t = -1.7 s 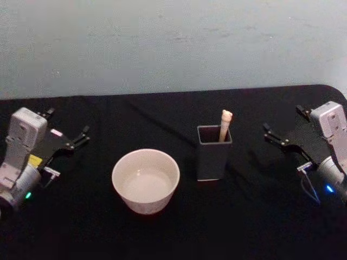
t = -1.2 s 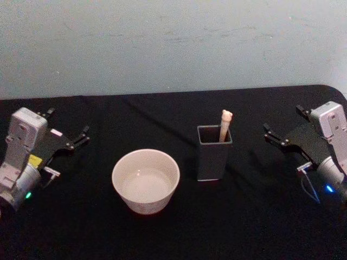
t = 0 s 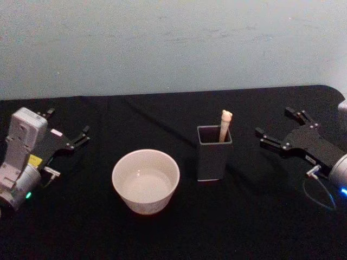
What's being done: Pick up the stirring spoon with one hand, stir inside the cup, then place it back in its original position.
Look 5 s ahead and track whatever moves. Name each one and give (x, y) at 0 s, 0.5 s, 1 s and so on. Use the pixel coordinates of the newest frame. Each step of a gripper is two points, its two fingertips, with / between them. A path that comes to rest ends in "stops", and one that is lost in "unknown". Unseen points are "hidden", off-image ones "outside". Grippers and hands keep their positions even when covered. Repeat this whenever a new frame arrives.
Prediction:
metal spoon with cream bear handle: (221, 142) (221, 142) (221, 142) (221, 142) (221, 142) (221, 142) (221, 142) (222, 141) (223, 141) (223, 140) (224, 133)
robot's right gripper: (260, 130)/(288, 111) (242, 139)/(268, 117) (225, 135)/(250, 114) (216, 125)/(241, 106) (213, 123)/(237, 106) (213, 123)/(238, 106) (214, 122)/(236, 107) (219, 118)/(231, 110) (223, 116)/(229, 113) (223, 116)/(229, 112) (226, 109)/(232, 105)

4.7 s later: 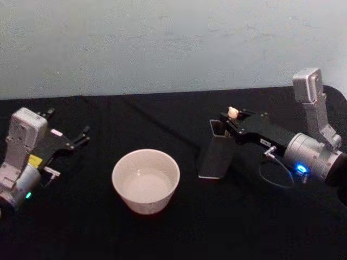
metal spoon with cream bear handle: (224, 139) (224, 129) (224, 119) (223, 108) (218, 98) (202, 103) (186, 120) (176, 132) (172, 137) (168, 139) (164, 140)
dark grey square utensil holder: (219, 149) (216, 151) (214, 152) stops
robot's right gripper: (224, 114)/(230, 111) (227, 103)/(232, 100) (227, 91)/(232, 88) (226, 79)/(232, 75) (224, 65)/(230, 62) (203, 73)/(208, 69) (184, 90)/(189, 85) (170, 108)/(174, 102) (169, 109)/(173, 104) (169, 109)/(174, 103) (165, 110)/(169, 104)

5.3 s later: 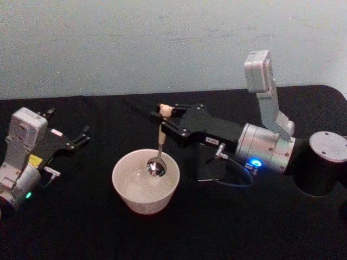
metal spoon with cream bear handle: (162, 141) (146, 154) (144, 157) (151, 155) (157, 153) (156, 150) (151, 147) (145, 144) (155, 142) (161, 154) (143, 159)
robot's right gripper: (155, 115)/(159, 109) (138, 130)/(142, 124) (123, 136)/(127, 130) (127, 125)/(131, 120) (145, 125)/(149, 120) (151, 137)/(155, 130) (125, 144)/(129, 138) (126, 125)/(131, 119) (148, 116)/(153, 111) (157, 127)/(162, 122) (133, 137)/(138, 131)

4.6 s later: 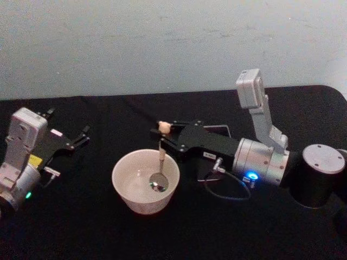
metal spoon with cream bear handle: (162, 157) (139, 159) (146, 138) (162, 147) (153, 163) (140, 155) (149, 150) (156, 160) (145, 161) (147, 153) (150, 146)
robot's right gripper: (155, 131)/(159, 125) (130, 134)/(134, 128) (139, 112)/(144, 107) (157, 118)/(162, 113) (142, 141)/(146, 134) (128, 129)/(133, 124) (141, 125)/(146, 119) (147, 137)/(151, 131) (134, 134)/(138, 129) (138, 128)/(143, 123) (140, 123)/(145, 118)

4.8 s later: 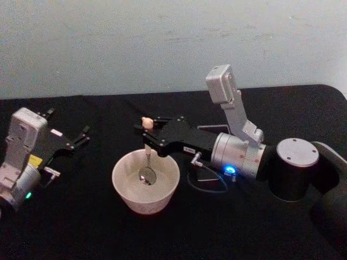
metal spoon with cream bear handle: (148, 152) (153, 138) (169, 117) (190, 103) (212, 98) (222, 102) (222, 114) (216, 130) (216, 135) (215, 140) (216, 140)
robot's right gripper: (139, 127)/(144, 121) (145, 112)/(151, 107) (165, 84)/(171, 79) (190, 70)/(196, 67) (215, 66)/(221, 62) (225, 71)/(231, 68) (223, 84)/(229, 81) (216, 103)/(221, 100) (214, 112)/(220, 109) (214, 115)/(220, 112) (214, 115)/(220, 112)

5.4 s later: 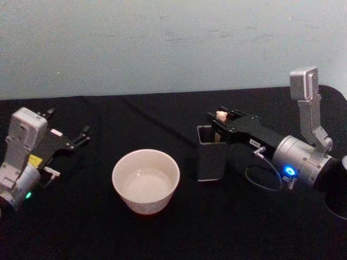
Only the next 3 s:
robot's right gripper: (211, 115)/(222, 110) (205, 118)/(227, 108) (209, 101)/(236, 90) (249, 72)/(282, 68) (246, 118)/(278, 113) stops

